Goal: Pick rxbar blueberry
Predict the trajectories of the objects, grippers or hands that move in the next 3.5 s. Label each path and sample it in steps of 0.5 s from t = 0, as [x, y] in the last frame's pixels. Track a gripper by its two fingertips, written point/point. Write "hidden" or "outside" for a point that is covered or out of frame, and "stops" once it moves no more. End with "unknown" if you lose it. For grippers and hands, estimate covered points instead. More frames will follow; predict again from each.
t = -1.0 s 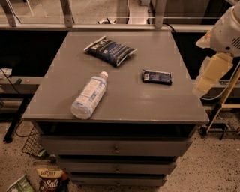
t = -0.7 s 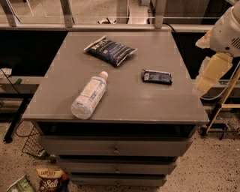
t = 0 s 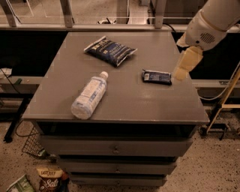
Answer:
robot gripper: [176, 81]/[178, 44] [167, 84]/[170, 50] [159, 87]/[163, 56] [152, 90]/[158, 62] [152, 91]/[157, 66] [152, 86]/[156, 70] [153, 84]/[156, 73] [153, 86]/[155, 74]

